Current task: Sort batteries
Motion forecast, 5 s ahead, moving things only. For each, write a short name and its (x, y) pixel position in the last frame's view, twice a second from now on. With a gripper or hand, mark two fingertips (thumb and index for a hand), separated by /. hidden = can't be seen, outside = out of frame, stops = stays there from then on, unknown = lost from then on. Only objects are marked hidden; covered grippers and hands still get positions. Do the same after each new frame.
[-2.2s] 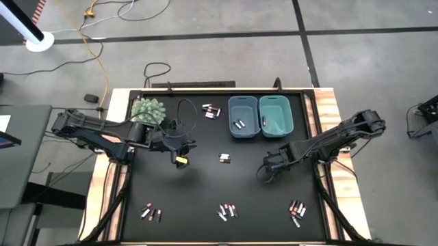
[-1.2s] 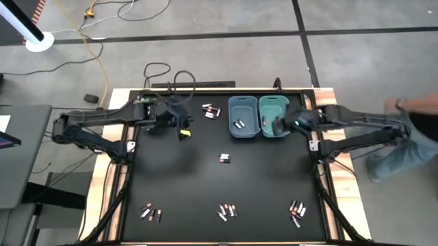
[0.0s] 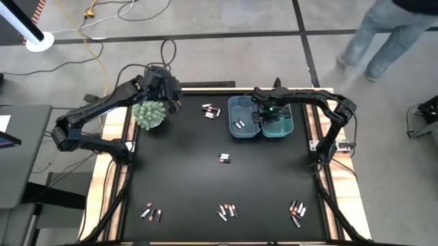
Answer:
robot's left gripper: (183, 91)/(184, 94) (182, 92)/(183, 95) (182, 91)/(184, 95) (182, 92)/(185, 97) (191, 105)/(194, 110) (199, 101)/(202, 106) (204, 95)/(206, 99) (207, 98)/(208, 102) (208, 99)/(209, 104) stops
robot's right gripper: (267, 122)/(269, 122) (265, 120)/(269, 120) (268, 115)/(275, 115) (284, 126)/(291, 124) (292, 142)/(298, 139) (287, 154)/(293, 151) (280, 167)/(287, 166) stops

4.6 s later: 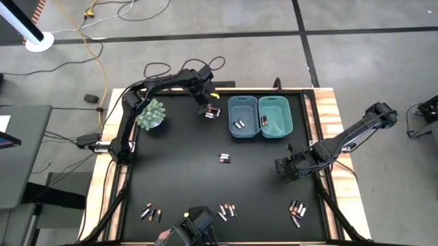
silver battery: (207, 105) (207, 105) hidden hidden hidden (244, 107) (244, 110) (245, 115) (245, 112) stops
robot's left gripper: (207, 102)/(208, 107) (208, 103)/(208, 107) (208, 102)/(208, 103) (207, 100)/(207, 102) (223, 95)/(224, 97) (244, 100)/(244, 102) (244, 114)/(244, 115) (243, 116)/(243, 118) (243, 114)/(243, 119) (242, 96)/(242, 100) (226, 85)/(227, 89)

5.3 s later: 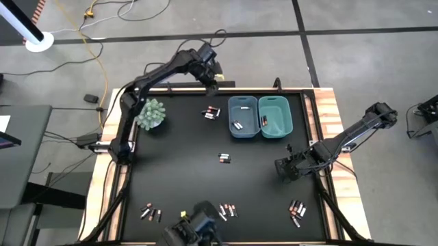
human hand: outside outside outside (193, 242)/(198, 229) (193, 241)/(197, 228) (191, 239)/(196, 227) (192, 239)/(197, 227) (194, 239)/(198, 228) (195, 240)/(198, 229) (192, 241)/(196, 231) (185, 244)/(191, 234)
robot's left gripper: (218, 87)/(218, 88) (211, 102)/(211, 102) (215, 94)/(215, 94) (219, 100)/(218, 104) (217, 102)/(216, 108) (216, 100)/(216, 105) (216, 102)/(215, 106) (216, 105)/(215, 109) (216, 108)/(216, 111) (215, 106)/(214, 108) (212, 90)/(212, 91)

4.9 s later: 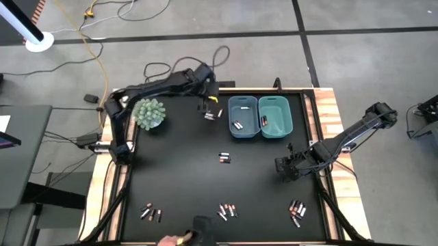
black and copper battery: hidden hidden hidden hidden hidden hidden (268, 122) (273, 124) (275, 131) stops
human hand: (185, 244)/(191, 234) outside outside outside outside outside outside outside outside (223, 244)/(224, 235) outside
robot's left gripper: (214, 94)/(214, 96) (197, 72)/(198, 73) (223, 71)/(223, 73) (262, 91)/(263, 93) (272, 112)/(272, 113) (272, 116)/(272, 117) (268, 117)/(269, 121) (268, 116)/(269, 120) (269, 108)/(270, 112) (249, 85)/(250, 90) (223, 85)/(224, 88)

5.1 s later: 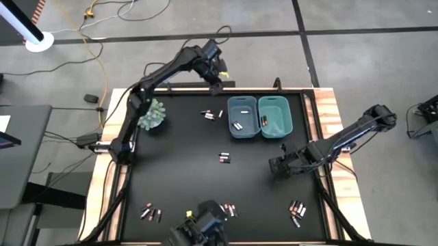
black and copper battery: (206, 111) (206, 111) (206, 111) (206, 111) (206, 111) (206, 111) (206, 111) (206, 111) (204, 104) (206, 86) (262, 87)
robot's left gripper: (221, 83)/(222, 87) (203, 88)/(204, 90) (199, 95)/(200, 97) (200, 92)/(202, 97) (201, 102)/(202, 108) (202, 108)/(203, 114) (205, 109)/(205, 114) (202, 112)/(202, 114) (199, 104)/(199, 105) (203, 87)/(204, 89) (263, 86)/(263, 88)

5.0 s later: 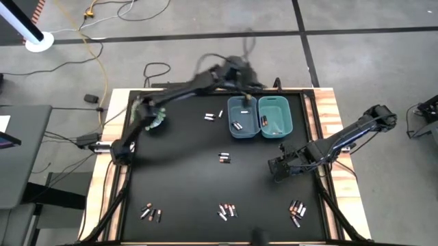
black and copper battery: (262, 87) (274, 119) (273, 118) (272, 117) (272, 115) (276, 112) stops
robot's left gripper: (263, 86)/(263, 88) (272, 117)/(272, 119) (271, 118)/(271, 120) (270, 113)/(271, 116) (271, 111)/(272, 116) (268, 101)/(269, 106) (256, 100)/(258, 105) (250, 111)/(251, 115) (234, 117)/(235, 120) (212, 122)/(214, 125) (210, 114)/(213, 121)

